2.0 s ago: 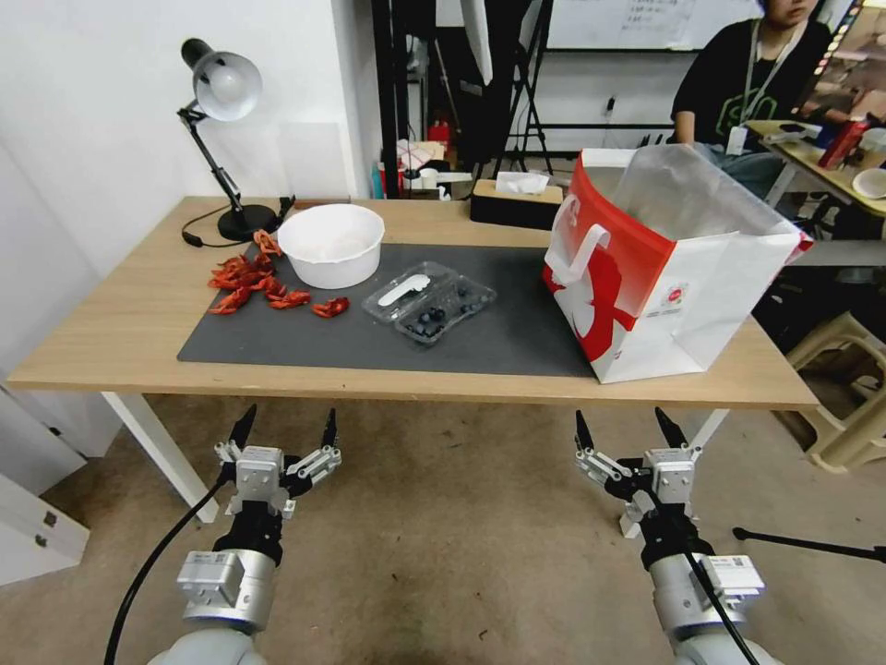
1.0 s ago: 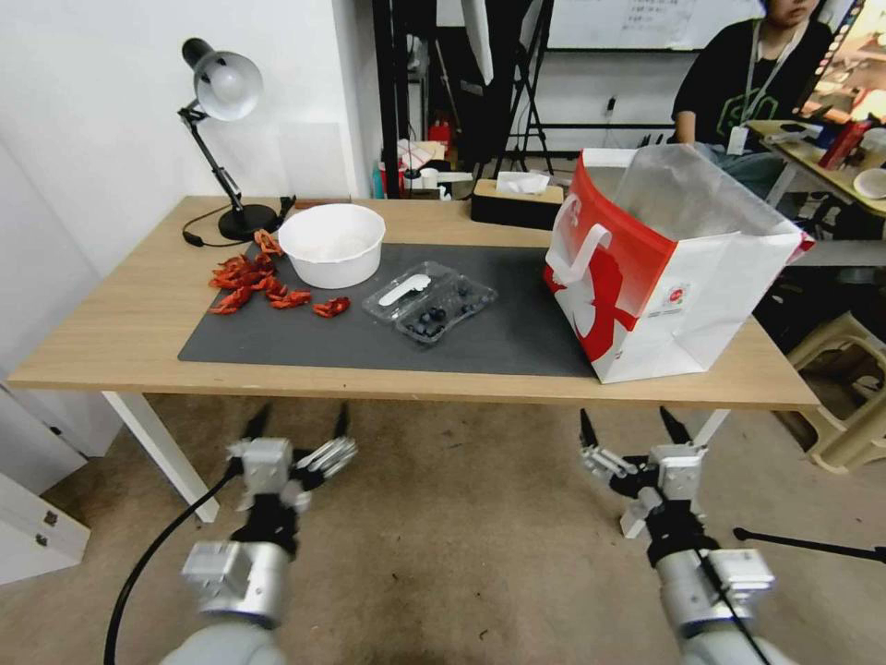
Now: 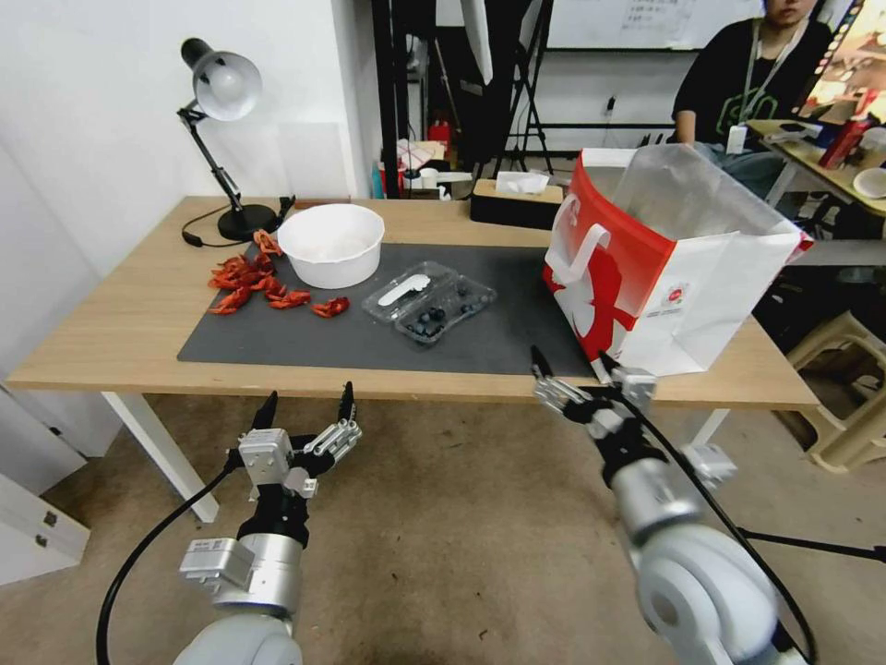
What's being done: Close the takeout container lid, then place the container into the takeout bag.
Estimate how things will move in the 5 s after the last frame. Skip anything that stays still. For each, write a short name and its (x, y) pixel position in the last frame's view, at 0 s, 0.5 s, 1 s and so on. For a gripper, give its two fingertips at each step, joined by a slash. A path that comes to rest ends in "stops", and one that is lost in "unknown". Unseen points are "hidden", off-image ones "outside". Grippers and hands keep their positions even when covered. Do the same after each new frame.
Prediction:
robot's left gripper: (279, 394)/(350, 385) (274, 396)/(344, 387) (266, 400)/(337, 390) (265, 401)/(336, 392) (265, 403)/(335, 393) (268, 402)/(338, 392) (271, 401)/(341, 392) (273, 402)/(343, 393) (268, 404)/(338, 393) stops
robot's right gripper: (602, 353)/(538, 350) (533, 327)/(478, 321) (488, 310)/(433, 308) (484, 321)/(430, 321) (487, 330)/(433, 329) (503, 333)/(449, 332) (529, 333)/(475, 330) (542, 317)/(487, 310) (564, 284)/(496, 293) (608, 372)/(525, 384) (605, 405)/(525, 415)

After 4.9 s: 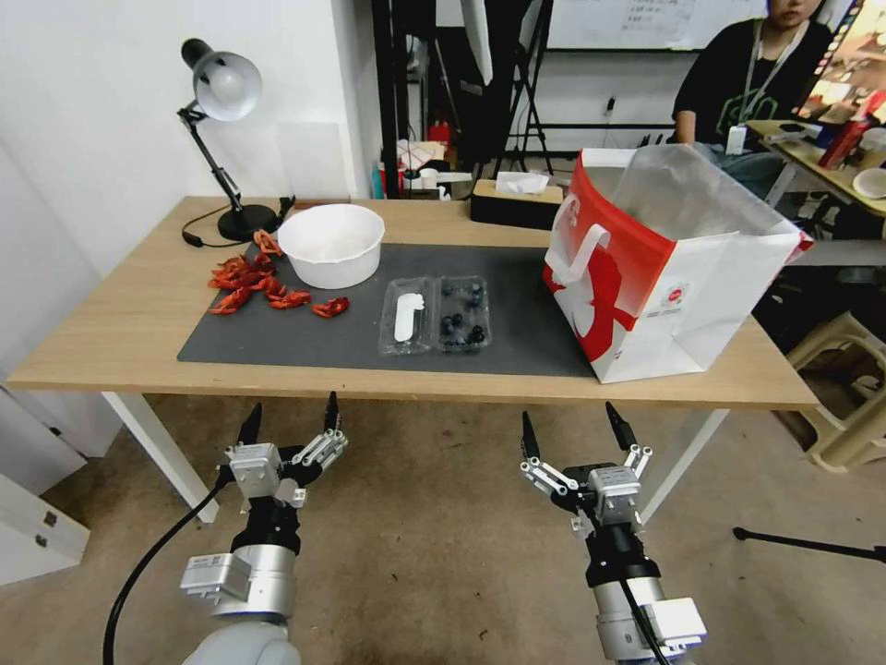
clear plastic blueberry container: (435, 314) (435, 314) (435, 314) (435, 314) (435, 314) (435, 314) (435, 314) (433, 309) (444, 304) (457, 304) (460, 305)
robot's left gripper: (264, 406)/(335, 395) (269, 403)/(338, 392) (303, 380)/(352, 364) (365, 368)/(378, 324) (399, 366)/(403, 315) (420, 359)/(424, 307) (417, 356)/(422, 305) (406, 342)/(417, 295) (411, 315)/(438, 281) (434, 299)/(463, 268) (458, 306)/(476, 266)
robot's right gripper: (605, 405)/(525, 415) (604, 404)/(526, 413) (599, 403)/(523, 412) (599, 407)/(525, 415) (611, 409)/(536, 415) (621, 406)/(545, 410) (623, 405)/(547, 408) (623, 406)/(547, 409) (621, 408)/(546, 411) (623, 411)/(547, 414) (628, 413)/(551, 415)

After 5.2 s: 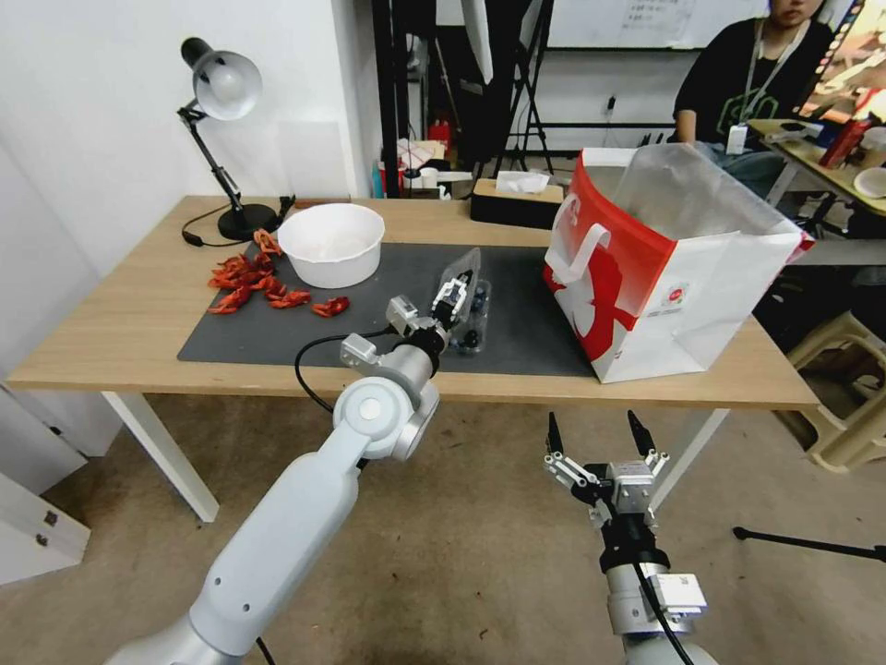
robot's left gripper: (462, 309)/(473, 275) (472, 320)/(476, 309) (474, 330)/(474, 330) (477, 329)/(477, 328) (478, 323)/(478, 323) (475, 324)/(475, 324) (474, 325)/(474, 324) (470, 322)/(470, 322) (432, 298)/(432, 298) (350, 312)/(380, 310) (285, 359)/(349, 361)
robot's right gripper: (627, 413)/(552, 415) (629, 411)/(553, 413) (627, 395)/(553, 394) (595, 347)/(540, 333) (541, 318)/(499, 295) (504, 314)/(472, 297) (488, 318)/(471, 309) (478, 316)/(478, 316) (478, 315)/(478, 315) (475, 313)/(475, 313) (475, 307)/(475, 307)

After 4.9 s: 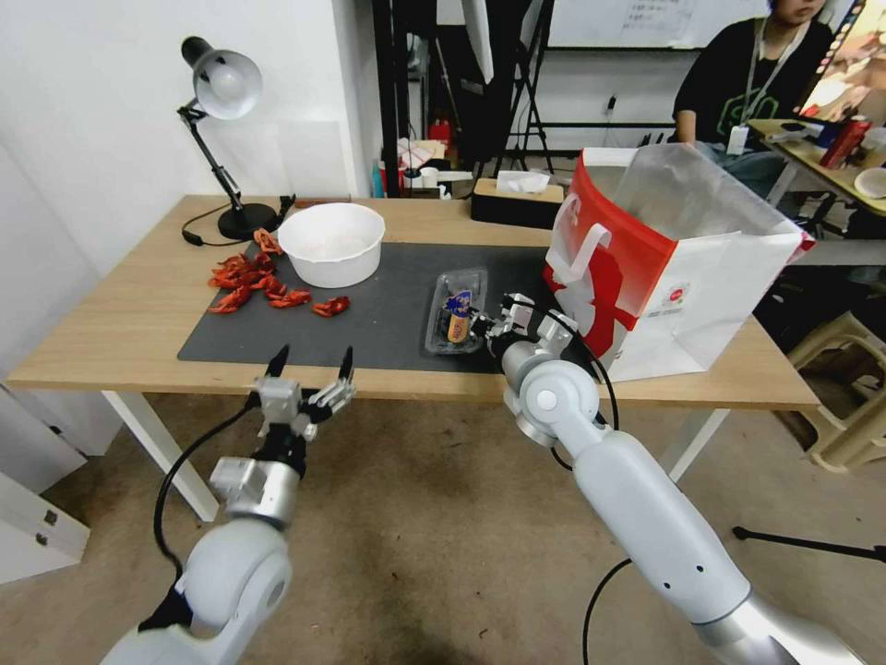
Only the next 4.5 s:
clear plastic blueberry container: (455, 312) (473, 272) (509, 177) hidden hidden hidden hidden hidden hidden hidden
robot's left gripper: (290, 350)/(351, 352) (278, 391)/(341, 391) (276, 393)/(339, 392) (282, 391)/(345, 391) (283, 389)/(346, 389) (282, 392)/(345, 391) (280, 399)/(343, 396) (279, 402)/(342, 398) stops
robot's right gripper: (473, 309)/(472, 309) (482, 275)/(481, 275) (554, 154)/(554, 154) (713, 132)/(712, 132) (734, 169)/(701, 156) (662, 145)/(608, 138) (626, 267)/(553, 291) (632, 352)/(559, 366) (615, 393)/(545, 400) (617, 396)/(547, 402)

